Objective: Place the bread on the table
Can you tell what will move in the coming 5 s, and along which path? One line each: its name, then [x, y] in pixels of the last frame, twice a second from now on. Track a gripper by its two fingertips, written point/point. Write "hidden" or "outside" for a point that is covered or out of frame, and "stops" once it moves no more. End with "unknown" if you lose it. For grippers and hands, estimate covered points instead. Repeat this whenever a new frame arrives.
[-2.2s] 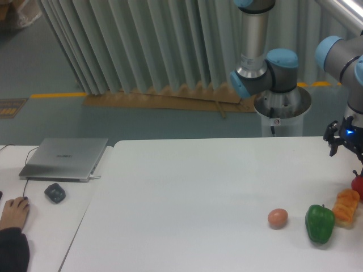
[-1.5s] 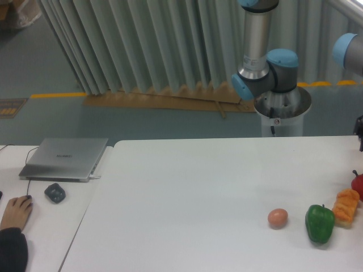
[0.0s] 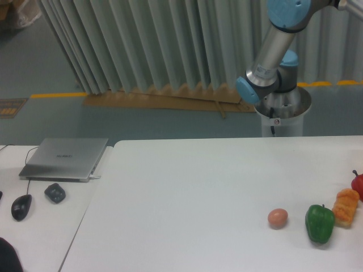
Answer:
golden-orange bread roll: [345, 208] [345, 208] [345, 208] [345, 208] [345, 208] [345, 208] [345, 208] [345, 208] [345, 208] [345, 208] [356, 146]

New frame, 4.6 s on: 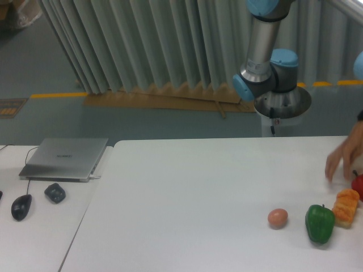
golden-orange bread roll: [345, 208] [360, 129] hidden hidden hidden hidden hidden hidden hidden hidden hidden

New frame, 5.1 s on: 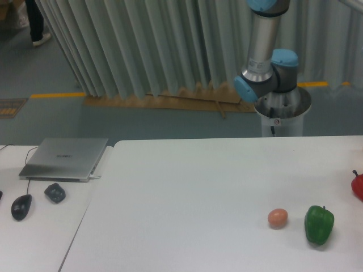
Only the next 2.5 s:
golden-orange bread roll: hidden [347, 159] [315, 170] [301, 174] [293, 184] [285, 186]
gripper: outside [352, 161]/[345, 154] [316, 172]/[309, 166] [304, 176]/[297, 170] [305, 179]/[293, 169] [317, 181]/[293, 160]

